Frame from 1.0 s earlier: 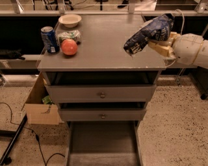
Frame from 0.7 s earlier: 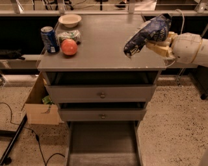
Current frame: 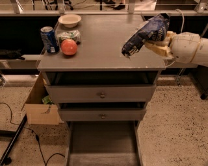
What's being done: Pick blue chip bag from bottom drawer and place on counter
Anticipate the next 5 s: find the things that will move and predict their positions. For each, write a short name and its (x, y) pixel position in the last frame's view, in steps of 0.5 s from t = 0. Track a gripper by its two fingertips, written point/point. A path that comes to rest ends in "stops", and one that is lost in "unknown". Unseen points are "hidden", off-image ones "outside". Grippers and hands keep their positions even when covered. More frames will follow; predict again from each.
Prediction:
blue chip bag: (148, 34) (145, 33) (143, 33) (139, 34) (137, 36) (135, 39) (134, 40) (133, 40) (130, 33) (125, 29) (122, 26)
robot gripper: (145, 44)/(150, 37) (145, 42)/(149, 35) (145, 38)/(148, 31) (144, 37)/(147, 31) (144, 39)/(146, 33) (142, 41)/(144, 35) (141, 41)/(143, 35) (139, 42)/(142, 36) (136, 35)/(138, 29) (131, 31)/(134, 25) (128, 29)/(131, 23)

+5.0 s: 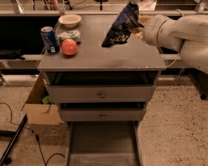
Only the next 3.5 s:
blue chip bag: (122, 26) (117, 23) (114, 18) (116, 21) (119, 24) (116, 33) stops
robot gripper: (128, 29)/(131, 23) (124, 25)/(126, 20) (120, 19)/(123, 14) (122, 23)/(124, 18) (124, 27)/(126, 21) (121, 36)/(123, 31) stops

